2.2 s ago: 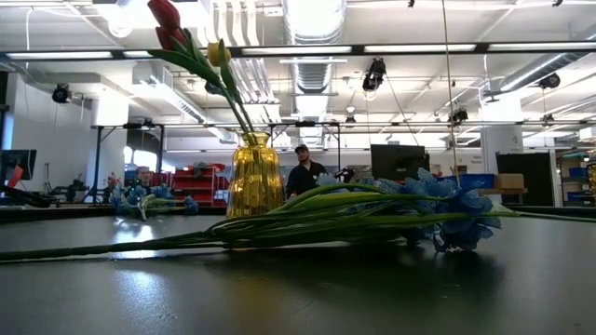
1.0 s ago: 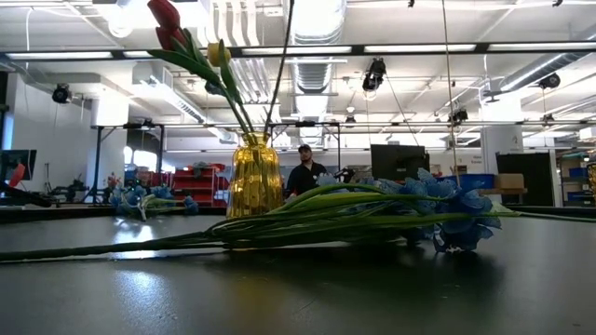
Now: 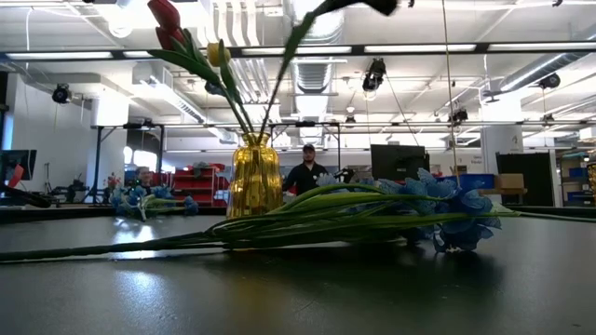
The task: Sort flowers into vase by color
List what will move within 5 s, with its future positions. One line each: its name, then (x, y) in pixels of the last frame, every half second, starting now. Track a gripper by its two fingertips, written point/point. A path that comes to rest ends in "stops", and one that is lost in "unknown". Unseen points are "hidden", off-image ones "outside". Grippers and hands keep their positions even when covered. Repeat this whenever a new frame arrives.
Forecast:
long-stemmed tulip with green leaves: (290, 61) (292, 79) stops
left gripper: outside outside (46, 61)/(74, 65) (108, 133)/(121, 137) (234, 210)/(220, 207) outside outside outside outside outside outside
right gripper: (312, 13)/(317, 15) (399, 10)/(406, 28) (423, 16)/(429, 20) outside outside outside outside outside outside outside outside

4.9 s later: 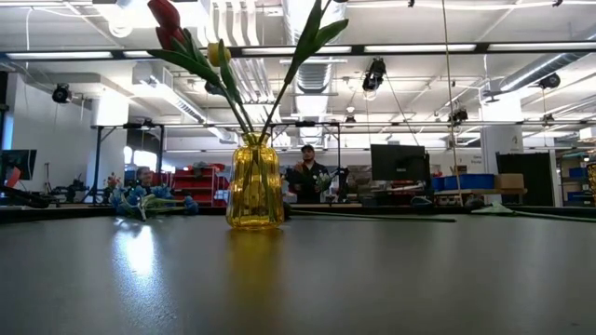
blue flower bunch with thin leaves: hidden hidden (526, 7) (522, 28) (518, 48) (503, 48) (502, 63) (508, 87) (517, 89) stops
wide textured yellow glass vase: (594, 184) (594, 184) (594, 184) (594, 184) (594, 184) (560, 186) (548, 187) stops
red tulip: (207, 76) (207, 76) (207, 76) (207, 76) (207, 76) (207, 76) (207, 76) (212, 82) (228, 91) stops
left gripper: outside outside outside outside outside outside (113, 33)/(122, 17) (100, 95)/(116, 87) (101, 165)/(121, 159) (104, 196)/(127, 194) (129, 202)/(149, 200)
right gripper: outside outside outside outside (504, 67)/(508, 72) (485, 62)/(489, 66) (480, 62)/(485, 67) (490, 34)/(532, 34) outside outside outside

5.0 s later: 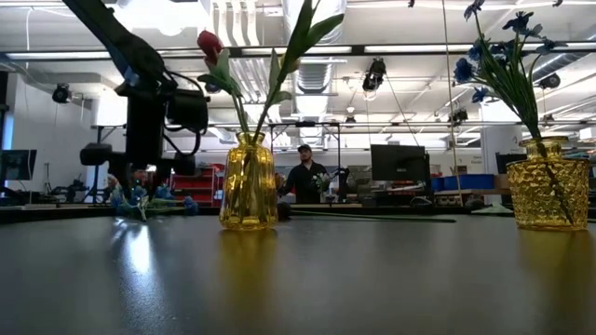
blue flower bunch with thin leaves: (149, 203) (151, 202) (176, 172) hidden hidden hidden hidden hidden hidden hidden (565, 5)
left gripper: (129, 202)/(149, 200) (141, 213)/(158, 210) (171, 179)/(179, 177) (159, 53)/(163, 52) outside outside outside outside outside outside outside

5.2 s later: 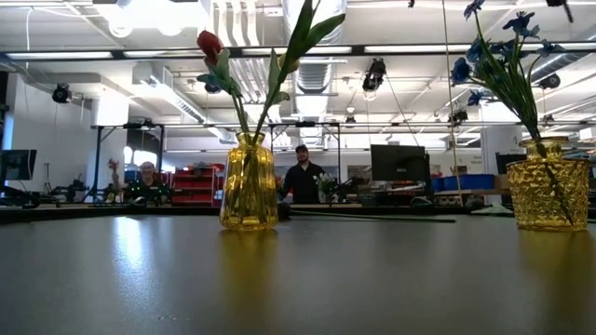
blue flower bunch with thin leaves: (517, 89) (517, 89) (517, 89) (517, 89) (510, 94) (503, 99) (509, 95) stops
blue flower bunch with thin leaves: (565, 5) hidden hidden (569, 14) (548, 22) (527, 31) (517, 53) (517, 71) (518, 74) (520, 74) (523, 73)
right gripper: outside outside outside (524, 22)/(529, 28) (517, 40)/(521, 47) (510, 58)/(514, 65) (513, 76)/(517, 82) (531, 68)/(556, 85) (559, 18)/(581, 28) (497, 11)/(518, 23) (424, 29)/(445, 45)

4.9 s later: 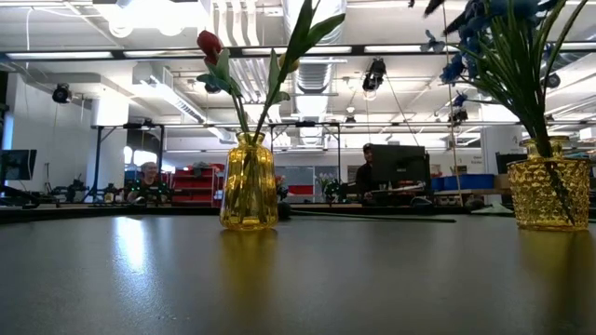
single blue flower with broad leaves: (531, 211) (531, 211) (531, 211) (532, 211) (535, 212) (537, 212) (537, 212) (532, 209) (528, 154) (525, 66) (526, 46)
right gripper: (424, 17)/(445, 33) (432, 103)/(453, 110) (467, 161)/(490, 161) (510, 194)/(537, 194) (519, 206)/(545, 207) (518, 205)/(546, 205) (505, 209)/(532, 210) (498, 211)/(512, 211) (502, 150)/(508, 151) (513, 52)/(517, 55) (516, 22)/(520, 26)

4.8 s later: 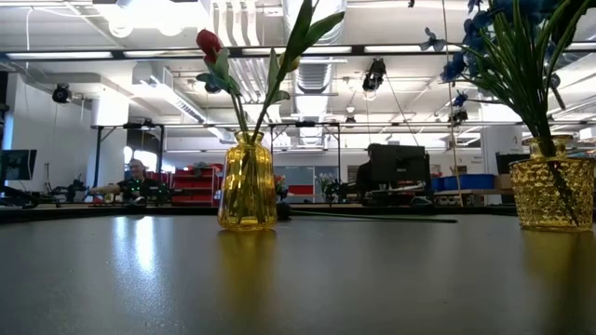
single blue flower with broad leaves: (531, 45) (520, 47) (526, 47) (526, 47) (527, 51) (529, 63) (531, 71) (529, 74) stops
right gripper: (521, 22)/(525, 25) (510, 22)/(515, 26) (519, 22)/(523, 26) (518, 23)/(523, 26) (517, 23)/(526, 28) (518, 19)/(541, 26) outside outside outside outside (361, 136)/(376, 145)

